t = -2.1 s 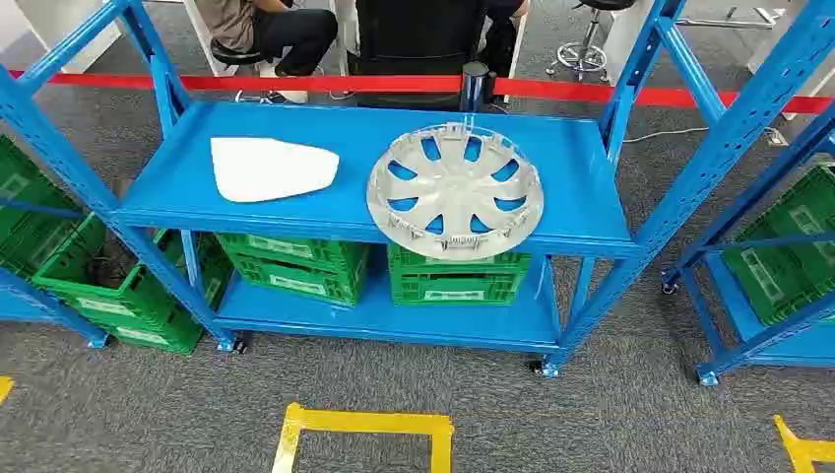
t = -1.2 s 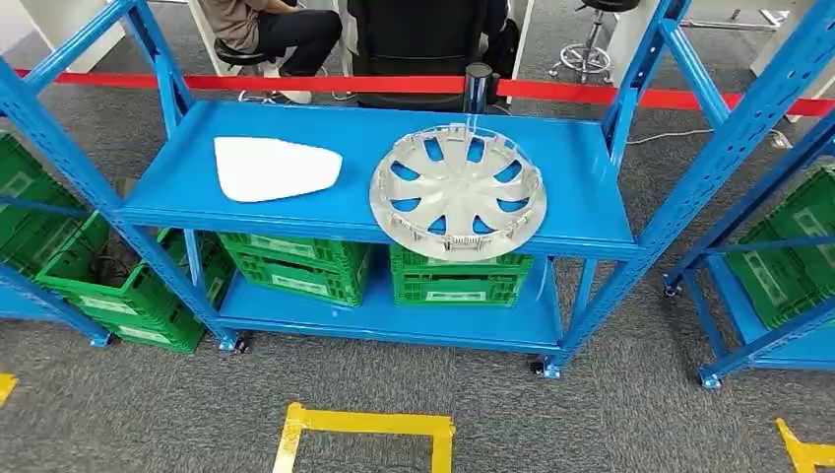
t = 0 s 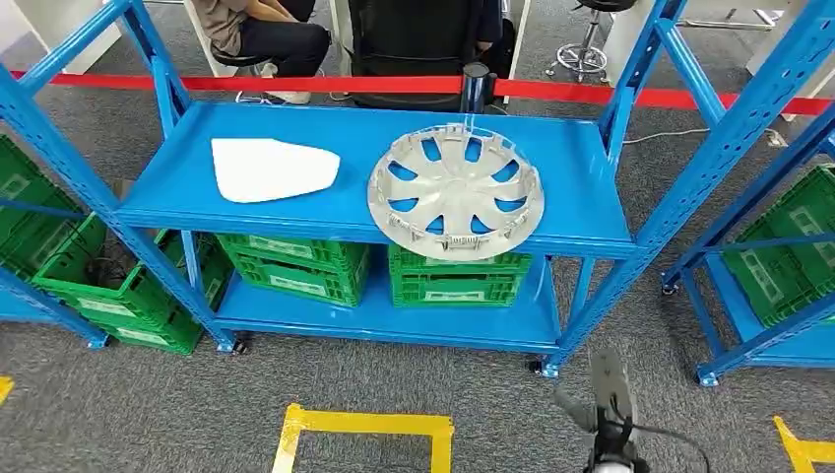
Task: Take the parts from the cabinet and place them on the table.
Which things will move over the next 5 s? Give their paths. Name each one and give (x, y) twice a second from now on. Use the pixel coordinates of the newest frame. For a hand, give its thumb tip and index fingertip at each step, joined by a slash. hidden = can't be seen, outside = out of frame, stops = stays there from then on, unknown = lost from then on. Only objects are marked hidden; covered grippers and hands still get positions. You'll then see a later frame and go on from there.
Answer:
silver wheel hubcap: (457, 192) (457, 192) (457, 192) (457, 192) (457, 192) (460, 192) (468, 193) (452, 197) (459, 206) (467, 215) (480, 224)
right robot hand: (555, 391)/(609, 350) (555, 318)/(608, 263) (535, 288)/(584, 212) (547, 266)/(615, 173) (574, 262)/(671, 162) (575, 273)/(666, 177) (580, 280)/(670, 185) (574, 283)/(654, 191) (576, 288)/(650, 198) (575, 293)/(645, 206) (570, 301)/(635, 220)

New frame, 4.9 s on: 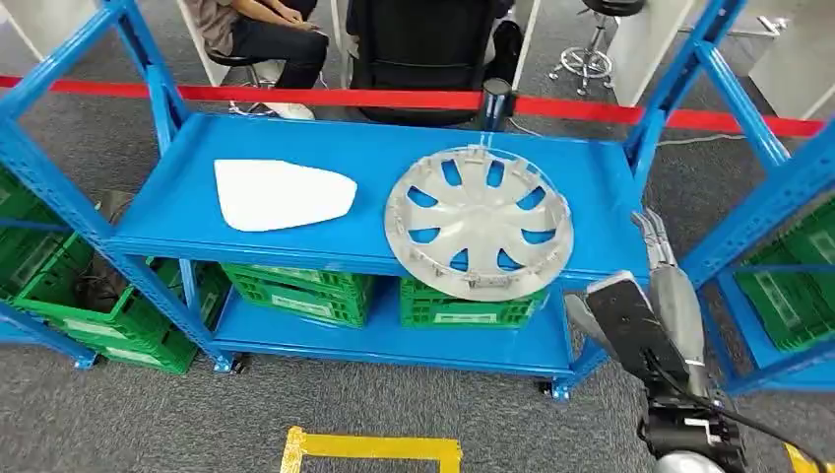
right robot hand: (570, 299)/(635, 214) (571, 310)/(633, 242) (556, 321)/(593, 244) (541, 300)/(567, 220) (534, 297)/(560, 221) (529, 302)/(547, 228) (519, 297)/(527, 237) (514, 295)/(515, 245) (513, 293)/(517, 244) (509, 291)/(511, 243) (507, 289)/(507, 246)

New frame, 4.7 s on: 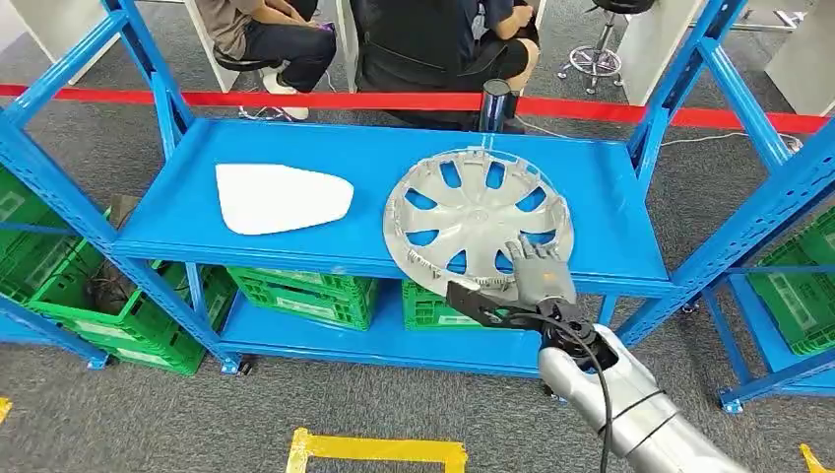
silver wheel hubcap: (478, 226) (478, 226) (478, 226) (485, 228) (501, 231) (516, 177) (527, 173) (536, 187) (551, 199) (569, 210) (586, 221)
right robot hand: (508, 290)/(509, 243) (506, 288)/(506, 247) (505, 285)/(504, 251) (508, 280)/(504, 262) (514, 274)/(506, 270) (523, 244)/(534, 232) (551, 217)/(575, 209) (594, 241)/(629, 226) (613, 262)/(651, 248) (625, 278)/(665, 268) (637, 295)/(678, 289)

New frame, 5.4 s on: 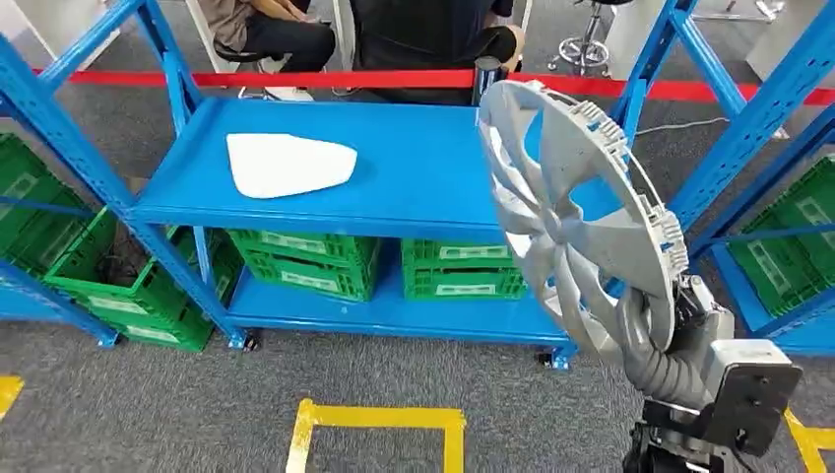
silver wheel hubcap: (579, 222) (581, 250) (565, 250) (558, 280) (569, 265) (568, 273) (561, 263) (569, 260) (564, 256) (546, 260) (535, 258)
right robot hand: (631, 290)/(678, 285) (639, 303)/(678, 289) (629, 302)/(667, 287) (639, 315)/(676, 285) (626, 306)/(661, 282) (633, 311)/(669, 293) (626, 308)/(663, 293) (631, 313)/(672, 298) (621, 307)/(659, 293) (605, 309)/(641, 293) (596, 305)/(631, 288)

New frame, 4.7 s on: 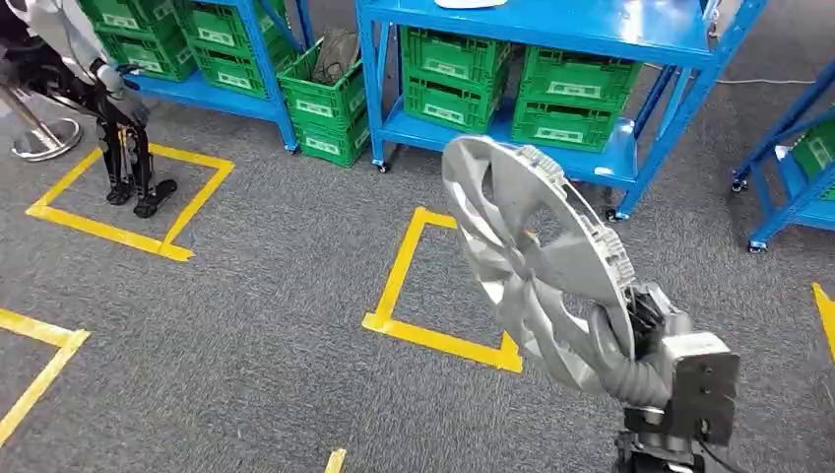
silver wheel hubcap: (539, 261) (533, 256) (530, 250) (542, 242) (553, 234) (547, 231) (555, 229) (542, 230) (511, 223) (480, 226) (457, 224)
right robot hand: (599, 310)/(634, 293) (594, 302)/(630, 285) (590, 291)/(627, 275) (602, 279)/(639, 264) (613, 273)/(651, 257) (604, 262)/(641, 246) (613, 257)/(651, 242) (599, 251)/(635, 236) (578, 243)/(612, 226) (544, 237)/(574, 221) (517, 232)/(546, 215)

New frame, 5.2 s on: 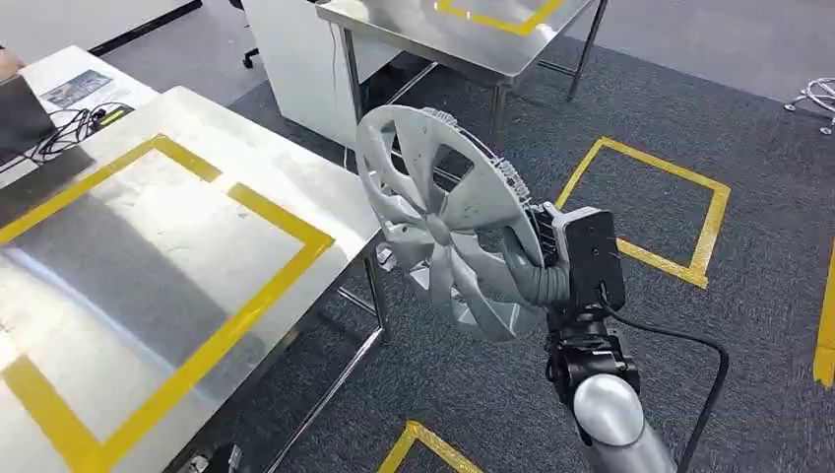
silver wheel hubcap: (450, 222) (454, 213) (425, 211) (346, 210) (288, 227) (283, 238) (289, 244) (306, 244) (317, 242) (329, 243) (325, 247)
right robot hand: (509, 230)/(538, 212) (513, 222)/(544, 205) (473, 231)/(501, 193) (375, 245)/(384, 182) (313, 260)/(295, 213) (303, 270)/(283, 229) (307, 279)/(287, 250) (322, 284)/(306, 265) (330, 284)/(314, 264) stops

